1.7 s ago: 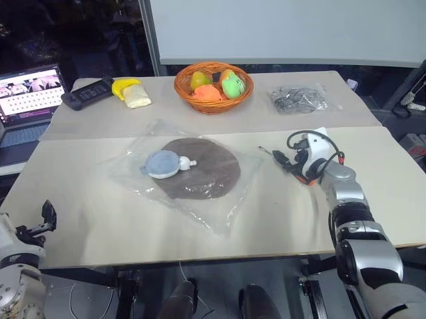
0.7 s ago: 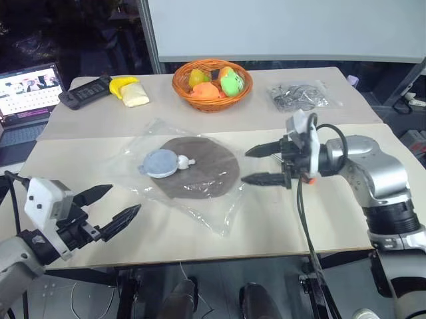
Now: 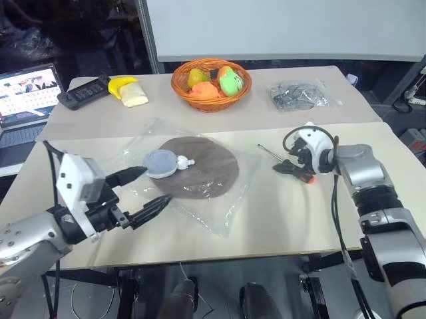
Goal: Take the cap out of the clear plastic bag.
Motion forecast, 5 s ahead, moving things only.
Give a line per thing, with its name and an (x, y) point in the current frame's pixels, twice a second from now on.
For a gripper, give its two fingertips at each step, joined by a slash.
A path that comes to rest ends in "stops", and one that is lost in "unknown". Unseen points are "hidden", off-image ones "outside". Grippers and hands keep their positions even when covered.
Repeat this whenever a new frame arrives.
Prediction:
black and orange screwdriver: (292, 167) (292, 167) (292, 167) (292, 145) (298, 136) (298, 137) stops
blue and white plush toy: (164, 164) (164, 164) (164, 164) (164, 164) (164, 164) (159, 164) (152, 165) (150, 165) (150, 165) (150, 165) (148, 157)
brown cap: (195, 168) (195, 168) (195, 168) (195, 168) (195, 168) (190, 168) (183, 169) stops
large clear plastic bag: (185, 174) (185, 174) (185, 174) (185, 174) (185, 174) (180, 175) (173, 176) stops
left gripper: (148, 168)/(173, 195) (155, 182)/(178, 208) (162, 195)/(183, 221) (164, 194)/(185, 220) (166, 194)/(188, 218) (157, 193)/(181, 214) (144, 191)/(170, 209) (137, 191)/(164, 207) stops
right gripper: (272, 167)/(288, 152) (282, 169)/(294, 156) (291, 171)/(301, 160) (290, 150)/(297, 142) (287, 149)/(285, 133) (246, 153)/(247, 135) (196, 155)/(202, 137) (161, 163)/(170, 144) (163, 166)/(169, 150) (165, 169)/(167, 157) (163, 160)/(164, 152)

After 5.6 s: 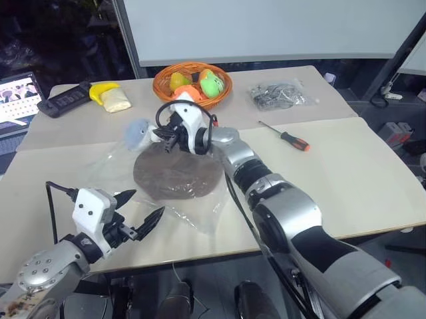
blue and white plush toy: (142, 134) (185, 136) (230, 133) (276, 130) (278, 131) (285, 131) stops
brown cap: (180, 169) (180, 169) (180, 169) (180, 169) (180, 169) (187, 167) (191, 166) (211, 154) (214, 154) (203, 169) (194, 170)
large clear plastic bag: (170, 176) (170, 176) (170, 176) (170, 176) (170, 176) (178, 175) (182, 174) (202, 160) (205, 161) (191, 173) (181, 173)
left gripper: (137, 189)/(165, 206) (138, 188)/(166, 204) (138, 185)/(166, 202) (138, 183)/(166, 200) (149, 191)/(172, 215) (131, 193)/(149, 221) (154, 169)/(154, 189) (184, 152)/(181, 161) (188, 158)/(186, 161) (173, 168)/(172, 171) (157, 164)/(156, 169)
right gripper: (153, 132)/(156, 129) (192, 126)/(195, 122) (235, 124)/(236, 119) (277, 122)/(278, 115) (256, 183)/(258, 161) (237, 208)/(241, 182) (237, 201)/(244, 178) (237, 195)/(247, 172) (236, 194)/(246, 171) (238, 195)/(249, 172) (239, 194)/(252, 172)

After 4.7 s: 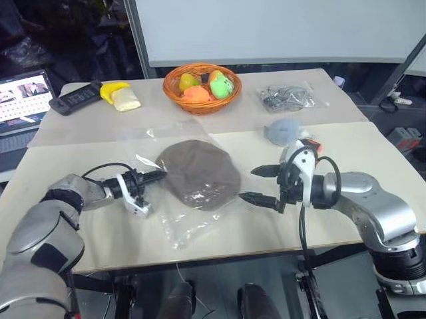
brown cap: (198, 175) (191, 167) (184, 160) (184, 160) (184, 160) (184, 160) (184, 160) (186, 161) (182, 161) (174, 158) (166, 151)
large clear plastic bag: (186, 178) (178, 170) (172, 163) (172, 163) (172, 163) (172, 163) (172, 163) (175, 163) (176, 164) (170, 161) (162, 150)
left gripper: (166, 173)/(166, 175) (151, 158)/(149, 165) (136, 154)/(134, 167) (74, 151)/(95, 158) (143, 147)/(161, 159) (171, 175)/(184, 195) (180, 186)/(196, 212) (185, 185)/(194, 207) (186, 178)/(189, 185) (178, 168)/(180, 171) (168, 136)/(169, 138)
right gripper: (238, 195)/(250, 172) (240, 194)/(252, 171) (238, 191)/(252, 169) (233, 189)/(244, 166) (230, 183)/(242, 163) (233, 181)/(246, 162) (240, 180)/(254, 162) (242, 179)/(257, 161) (243, 177)/(259, 159) (244, 176)/(259, 159) (200, 183)/(214, 160)

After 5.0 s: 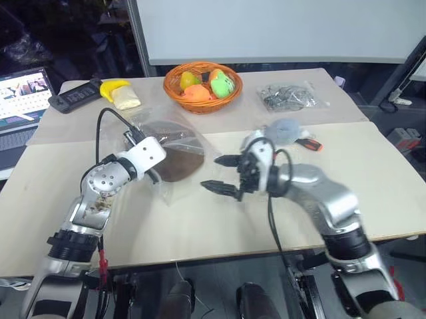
brown cap: (166, 151) (164, 148) (163, 148) (160, 147) (160, 146) (159, 144) (156, 145) (149, 144) (150, 143) (147, 143) (140, 144)
large clear plastic bag: (162, 150) (158, 144) (159, 146) (157, 146) (157, 145) (157, 144) (156, 145) (150, 145) (151, 144) (148, 144) (144, 145)
left gripper: (168, 136)/(169, 138) (164, 122)/(165, 125) (167, 129)/(168, 131) (167, 130)/(168, 133) (167, 131)/(169, 133) (168, 131)/(169, 134) (169, 133)/(170, 135) (160, 133)/(161, 136) (159, 131)/(161, 133) (162, 132)/(164, 135) (166, 135)/(168, 138)
right gripper: (200, 183)/(214, 160) (182, 175)/(198, 149) (177, 167)/(188, 147) (172, 164)/(184, 148) (174, 161)/(184, 150) (177, 162)/(186, 150) (178, 169)/(183, 161) (165, 167)/(171, 151) (167, 165)/(179, 147) (169, 165)/(178, 151) (168, 165)/(173, 157)

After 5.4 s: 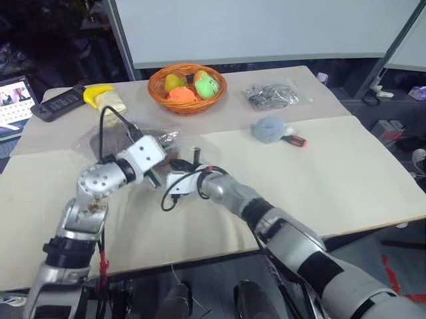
brown cap: (135, 145) (166, 156) (181, 158) (180, 157) (178, 158) (169, 156) (160, 146) (154, 143) (158, 144) (178, 148) (199, 158)
large clear plastic bag: (140, 145) (159, 153) (171, 152) (172, 152) (173, 148) (170, 150) (168, 148) (167, 148) (169, 149) (177, 154) (185, 159)
left gripper: (170, 138)/(171, 140) (182, 174)/(184, 177) (187, 177)/(189, 179) (188, 173)/(190, 176) (182, 136)/(184, 138) (182, 134)/(183, 136) (180, 134)/(181, 136) (182, 139)/(183, 141) (182, 139)/(184, 141) (186, 141)/(187, 143) (187, 142)/(189, 144)
right gripper: (167, 166)/(170, 161) (209, 167)/(210, 164) (227, 168)/(228, 164) (220, 184)/(223, 169) (205, 181)/(210, 165) (179, 187)/(181, 174) (166, 172)/(174, 159) (173, 164)/(178, 158) (179, 161)/(181, 158) (206, 160)/(208, 157) (233, 166)/(235, 162)

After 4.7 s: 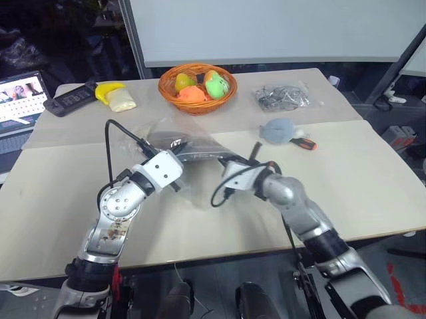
brown cap: (186, 150) (208, 164) (236, 166) (255, 79) (229, 73) (206, 151) (205, 154) (204, 158) stops
large clear plastic bag: (180, 156) (188, 160) (188, 159) (185, 154) (184, 159) (175, 171) (172, 175) (169, 179) stops
left gripper: (187, 142)/(188, 144) (188, 142)/(189, 144) (187, 143)/(188, 145) (188, 147)/(190, 149) (188, 161)/(190, 164) (177, 198)/(180, 203) (182, 195)/(189, 211) (186, 192)/(198, 219) (161, 201)/(175, 228) (87, 216)/(98, 232) (43, 227)/(53, 236)
right gripper: (218, 159)/(219, 157) (244, 170)/(246, 165) (280, 155)/(280, 151) (315, 64)/(316, 59) (270, 74)/(271, 68) (229, 178)/(230, 172) (230, 189)/(233, 174) (231, 200)/(237, 176) (242, 195)/(250, 171) (261, 174)/(273, 160) (271, 161)/(286, 153)

